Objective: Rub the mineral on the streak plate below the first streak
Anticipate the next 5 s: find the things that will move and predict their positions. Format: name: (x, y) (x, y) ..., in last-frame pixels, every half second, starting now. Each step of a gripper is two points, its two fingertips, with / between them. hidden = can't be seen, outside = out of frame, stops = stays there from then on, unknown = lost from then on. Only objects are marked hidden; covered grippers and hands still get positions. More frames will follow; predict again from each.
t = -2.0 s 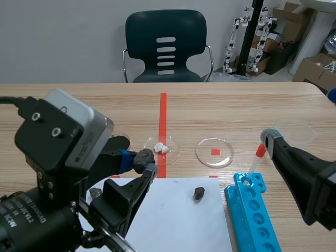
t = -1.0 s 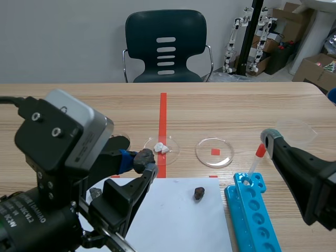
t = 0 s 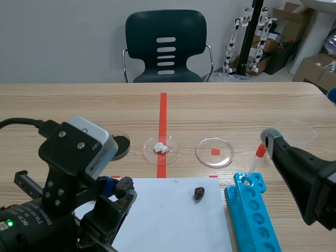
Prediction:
robot's left gripper: (120, 187)/(128, 191) (79, 214)/(86, 217) (30, 220)/(38, 221) (25, 245)/(34, 245) outside outside outside/(5, 247) (33, 247)/(41, 246) (33, 249)/(40, 248) outside (15, 246)/(23, 246)

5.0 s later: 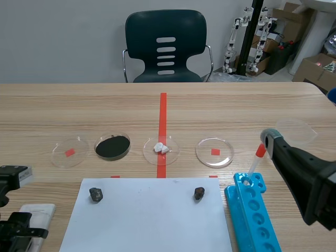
robot's left gripper: (15, 246)/(23, 246) (25, 248)/(33, 247) outside outside/(4, 251) (46, 246)/(52, 246) (25, 250)/(33, 250) outside/(3, 250) (1, 249)/(9, 249) (37, 244)/(44, 244) (47, 221)/(54, 222) (74, 159)/(81, 160)

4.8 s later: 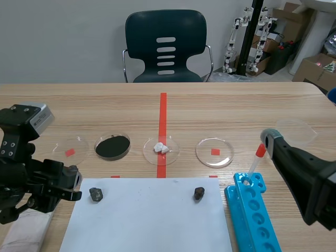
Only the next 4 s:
dark gray mineral: (71, 173) (80, 145) (89, 143) (98, 142) stops
robot's left gripper: (66, 177)/(73, 178) (76, 147)/(83, 149) (93, 152)/(100, 157) (94, 141)/(102, 146) stops

